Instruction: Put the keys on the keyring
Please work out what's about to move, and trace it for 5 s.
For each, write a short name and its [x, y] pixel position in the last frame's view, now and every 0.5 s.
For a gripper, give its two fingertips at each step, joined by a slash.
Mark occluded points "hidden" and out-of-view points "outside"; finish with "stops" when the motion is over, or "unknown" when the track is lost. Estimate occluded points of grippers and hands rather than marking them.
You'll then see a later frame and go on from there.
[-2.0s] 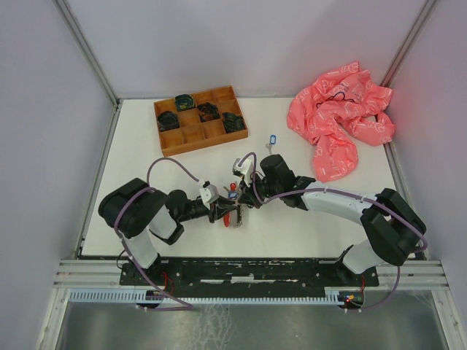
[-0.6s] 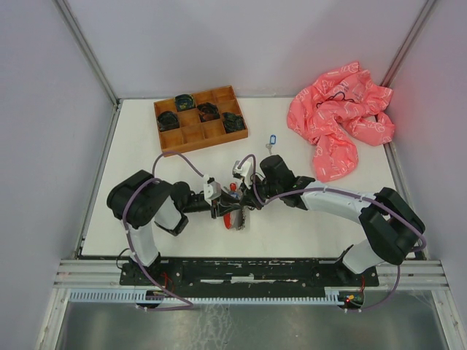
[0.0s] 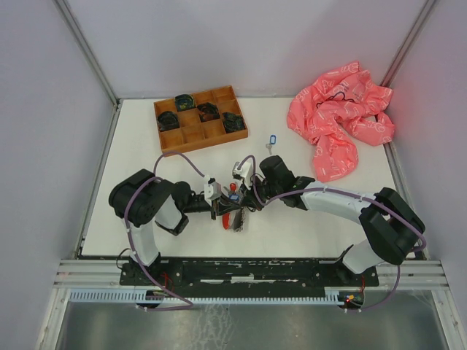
keyring bunch with red handle: [233, 211] [233, 211] [234, 207] [232, 207] [231, 207] [231, 208] [231, 209] [232, 209] [232, 209] [235, 205] [235, 202]
robot's left gripper: [242, 207]/[242, 207] [243, 207]/[243, 207] [241, 201]/[241, 201] [236, 201]/[236, 201] [235, 203]/[235, 203] [236, 203]/[236, 203] [236, 202]/[236, 202] [237, 203]/[237, 203] [238, 204]/[238, 204] [233, 200]/[234, 203] [233, 193]/[235, 198]
robot's right gripper: [240, 204]/[240, 204] [240, 204]/[240, 204] [242, 198]/[247, 186] [252, 186]/[261, 175] [249, 197]/[254, 184] [243, 207]/[245, 194] [239, 203]/[241, 195] [239, 204]/[240, 198] [239, 203]/[239, 202] [241, 200]/[241, 200] [241, 197]/[241, 197]

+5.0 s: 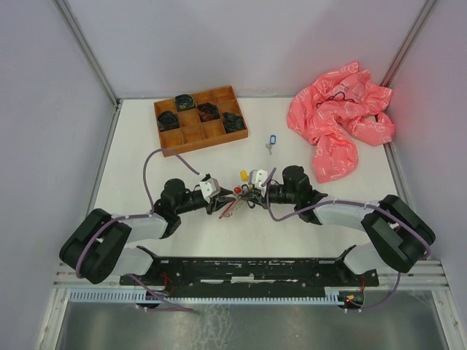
keyring bunch with red handle: [235, 202] [235, 203] [235, 203] [235, 203] [234, 202] [230, 201] [227, 200] stops
robot's left gripper: [233, 193]/[235, 198] [236, 198]/[237, 202] [238, 199]/[239, 201] [240, 200]/[240, 200] [235, 196]/[235, 196] [231, 194]/[231, 194] [227, 190]/[227, 190] [226, 192]/[226, 192] stops
robot's right gripper: [241, 197]/[241, 197] [241, 199]/[241, 199] [240, 200]/[240, 200] [240, 200]/[240, 200] [243, 206]/[251, 184] [260, 188]/[279, 176] [263, 194]/[282, 186] [260, 184]/[277, 177] [264, 188]/[270, 185] [268, 189]/[269, 188] [278, 187]/[278, 187]

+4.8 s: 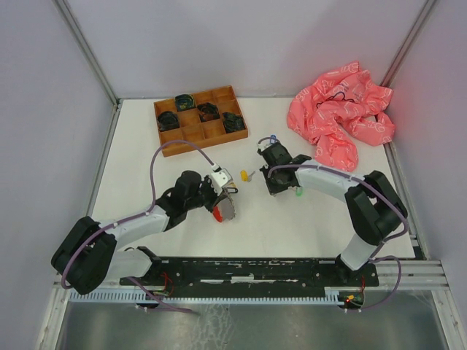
key with red tag: hidden hidden hidden [277, 201] [277, 201] [278, 208] [267, 213] stops
robot's right gripper: [272, 191]/[272, 191] [292, 184]/[292, 184] [274, 201]/[278, 200] [266, 190]/[280, 188] [263, 194]/[278, 192] [264, 207]/[280, 205] [257, 215]/[272, 211] [264, 205]/[273, 201] [263, 206]/[268, 204] [265, 206]/[268, 205] [267, 206]/[269, 205]

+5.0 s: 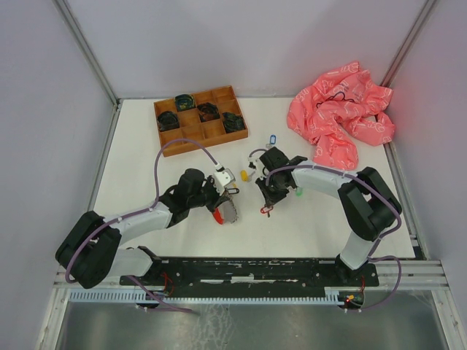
keyring bunch with red handle: [226, 205] [227, 206] [227, 206] [227, 206] [227, 206] [227, 206] [230, 207] [231, 208] [233, 209] stops
key with red tag: [267, 211] [269, 208] [270, 207] [270, 207] [270, 207] [270, 206] [271, 200] [265, 199] [258, 197] [255, 208] hidden
robot's left gripper: [229, 198]/[229, 198] [230, 199]/[230, 199] [230, 199]/[230, 199] [230, 199]/[230, 199] [230, 199]/[230, 199] [230, 199]/[230, 199] [233, 200]/[233, 200] [234, 201]/[234, 201] [236, 204]/[236, 204] [237, 208]/[237, 208] [239, 209]/[239, 209]
robot's right gripper: [268, 206]/[269, 205] [272, 201]/[272, 201] [273, 203]/[273, 203] [274, 202]/[276, 202] [276, 203]/[277, 203] [276, 203]/[276, 203] [271, 191]/[271, 191] [264, 191]/[264, 191] [257, 193]/[257, 193] [254, 208]/[254, 208] [251, 206]/[251, 206]

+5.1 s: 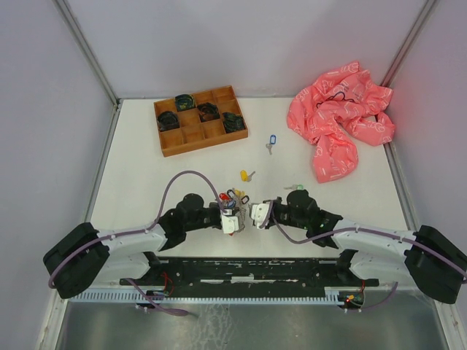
robot's right gripper: [250, 206]/[250, 206] [250, 207]/[250, 207] [248, 207]/[248, 207] [246, 209]/[246, 209] stops

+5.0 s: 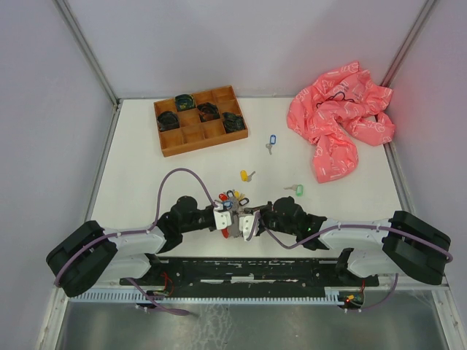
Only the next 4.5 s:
robot's right gripper: [243, 210]/[243, 210] [242, 211]/[242, 211] [241, 212]/[241, 212] [239, 214]/[239, 214] [237, 215]/[237, 215] [234, 216]/[234, 216] [242, 218]/[242, 218] [252, 214]/[252, 214] [266, 208]/[266, 208] [274, 210]/[274, 210]

